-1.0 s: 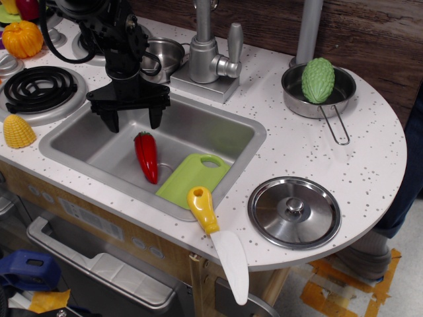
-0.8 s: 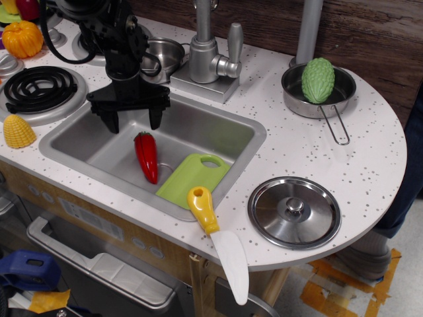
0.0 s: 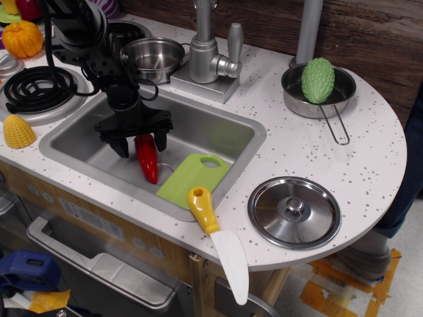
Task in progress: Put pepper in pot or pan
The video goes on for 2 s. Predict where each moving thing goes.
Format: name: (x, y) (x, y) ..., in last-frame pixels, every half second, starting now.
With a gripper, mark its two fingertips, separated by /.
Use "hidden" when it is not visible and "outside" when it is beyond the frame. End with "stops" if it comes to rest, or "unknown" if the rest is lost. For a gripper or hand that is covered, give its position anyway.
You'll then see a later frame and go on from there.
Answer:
red chili pepper: (147, 156) (141, 144) (130, 124) (132, 70) (141, 36)
black robot gripper: (126, 157)/(162, 151) (123, 146)/(154, 142) (117, 123)/(145, 122) (122, 66)/(148, 71) (133, 32)/(158, 39)

